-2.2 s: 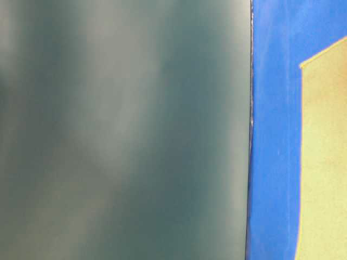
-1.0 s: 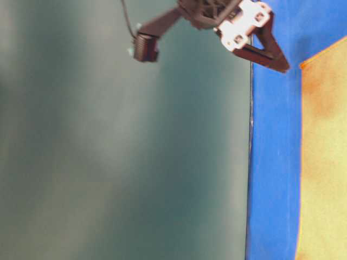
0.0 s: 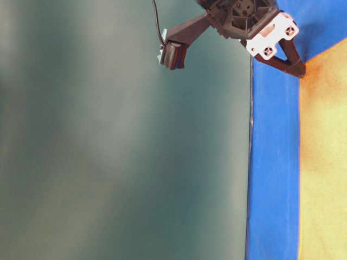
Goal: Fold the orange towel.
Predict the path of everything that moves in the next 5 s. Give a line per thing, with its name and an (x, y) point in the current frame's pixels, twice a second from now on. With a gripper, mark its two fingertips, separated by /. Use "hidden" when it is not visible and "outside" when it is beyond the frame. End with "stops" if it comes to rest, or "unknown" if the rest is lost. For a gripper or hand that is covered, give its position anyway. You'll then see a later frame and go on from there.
orange towel: (324, 155) (319, 156) (306, 153) (323, 145) hidden hidden hidden hidden hidden hidden hidden
right gripper: (303, 75)/(301, 74) (298, 65)/(296, 64) (269, 65)/(267, 64) (294, 55)/(291, 54) outside outside outside outside outside outside outside

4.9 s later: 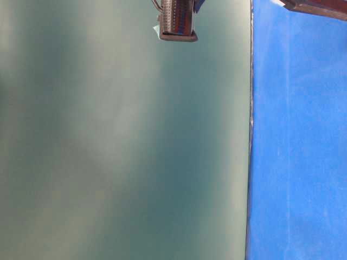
orange towel: hidden hidden (284, 129) (281, 142) (271, 154) (268, 119) (289, 58) (294, 35) (313, 77) (310, 84) (306, 91)
right gripper: outside outside (232, 21)/(228, 22) (220, 42)/(217, 42) (200, 83)/(198, 82) (190, 109)/(189, 107) (190, 75)/(188, 74) (199, 50)/(198, 49) (239, 104)/(236, 103) (241, 110)/(239, 109) (243, 116)/(241, 115)
left gripper: outside outside outside outside (242, 227)/(236, 225) (249, 131)/(242, 127) (241, 41)/(232, 36) (261, 24)/(250, 23) (346, 107)/(344, 105) (346, 127)/(332, 119) (346, 146)/(319, 133)

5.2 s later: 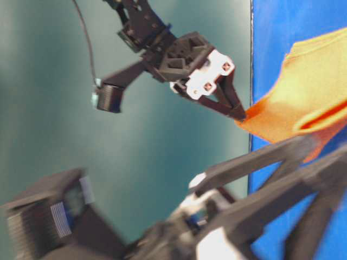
orange towel: (305, 94) (309, 96) (312, 99) (316, 101) (316, 101) (316, 102) (313, 104) (309, 106) (309, 107) (312, 105) (314, 104)
right gripper: (244, 119)/(242, 117) outside outside (215, 2)/(211, 2) (258, 45)/(254, 44) (293, 65)/(283, 62) (292, 67)/(284, 64) (285, 65)/(281, 63) (286, 60)/(284, 58) (292, 53)/(290, 51) (298, 45)/(295, 43)
left gripper: (346, 153)/(315, 139) (294, 189)/(272, 178) (240, 224)/(228, 218) (200, 249)/(194, 242) (248, 180)/(242, 175) (285, 149)/(277, 150) (281, 147)/(275, 148) (270, 147)/(267, 149) (274, 156)/(271, 156) (288, 168)/(284, 168) (301, 181)/(297, 179)

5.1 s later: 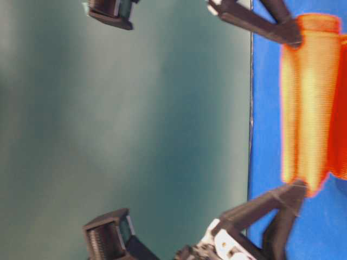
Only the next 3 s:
orange towel: (314, 104) (326, 104) (335, 103) stops
right gripper: (299, 44)/(297, 42) (326, 41)/(325, 41) (334, 34)/(330, 38) (241, 8)/(227, 13) outside outside outside
left gripper: (304, 184)/(299, 181) (328, 198)/(326, 190) (331, 217)/(326, 202) outside outside outside outside

